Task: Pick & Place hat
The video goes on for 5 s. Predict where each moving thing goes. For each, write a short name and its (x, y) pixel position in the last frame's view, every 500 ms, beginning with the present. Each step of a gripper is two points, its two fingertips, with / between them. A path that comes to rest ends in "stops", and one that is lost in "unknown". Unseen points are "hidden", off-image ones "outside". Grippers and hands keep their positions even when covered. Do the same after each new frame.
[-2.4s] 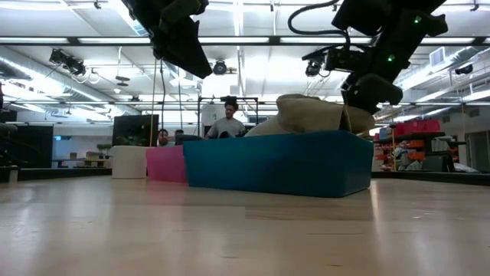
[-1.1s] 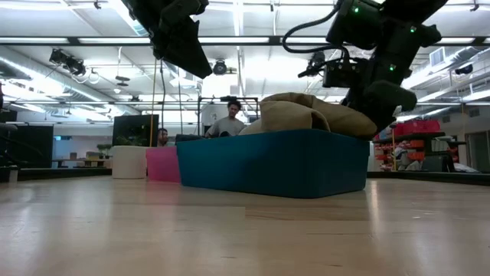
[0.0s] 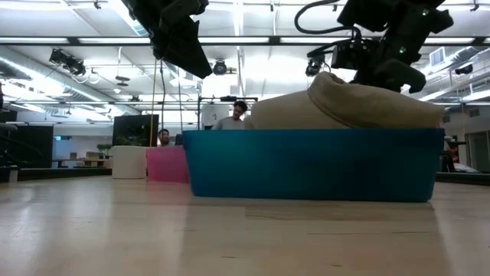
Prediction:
tan cloth hat: (341, 120) (340, 120) (339, 120) (331, 114) (334, 106) (333, 103) (337, 83) (321, 67) (299, 67) (315, 76) (320, 81)
teal plastic bin: (314, 164) (313, 164) (312, 163) (301, 163) (302, 163) (297, 163) (300, 162) (307, 162) stops
robot's left gripper: (205, 77)/(210, 74) (205, 77)/(210, 74) (205, 77)/(210, 74) (205, 77)/(210, 75) (207, 83)/(211, 81) (232, 75)/(235, 66) (227, 136)/(227, 130) (236, 141)/(238, 136) (237, 142)/(241, 138) (240, 129)/(244, 124) (244, 49)/(244, 42)
robot's right gripper: (347, 132)/(347, 132) (348, 132)/(347, 132) (347, 133)/(345, 133) (345, 122)/(344, 122) (355, 108)/(354, 108) (358, 134)/(358, 134) (359, 135)/(359, 135) (351, 108)/(351, 108) (374, 112)/(374, 112) (367, 149)/(361, 148) (376, 117)/(350, 117)

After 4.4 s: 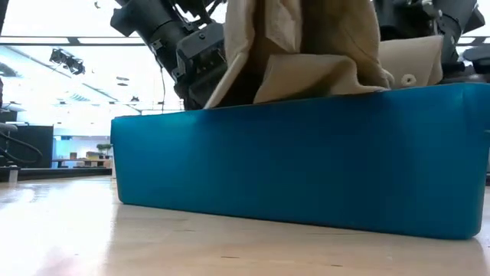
tan cloth hat: (314, 75) (320, 81) (321, 85) (325, 104) (321, 116) (316, 124) (310, 133) (305, 141) (299, 132) stops
teal plastic bin: (309, 162) (307, 162) (307, 162) (294, 162) (287, 162) (282, 162) (278, 163) (267, 163) stops
robot's left gripper: (240, 136)/(244, 131) (238, 67)/(239, 60) (267, 72)/(267, 71) (276, 122)/(276, 122) (275, 112)/(275, 112) (270, 72)/(270, 72) (306, 100)/(306, 100) (296, 147)/(296, 147) (270, 63)/(270, 62) (198, 2)/(198, 2) (153, 55)/(153, 55)
robot's right gripper: (365, 154)/(362, 154) (378, 133)/(354, 132) (393, 65)/(365, 74) (365, 39)/(348, 49) (333, 173)/(332, 173) (334, 175)/(333, 175) (315, 163)/(315, 163) (318, 150)/(318, 150) (334, 21)/(334, 21) outside (388, 24)/(388, 24)

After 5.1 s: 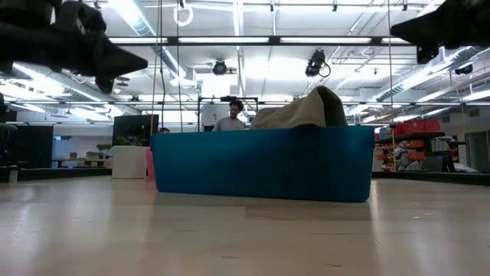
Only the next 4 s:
robot's left gripper: (148, 63)/(148, 62) (141, 65)/(141, 65) (140, 76)/(140, 76) stops
robot's right gripper: (390, 29)/(390, 30) (393, 49)/(393, 49) (393, 55)/(392, 56) (391, 65)/(391, 65) (400, 74)/(400, 74) stops

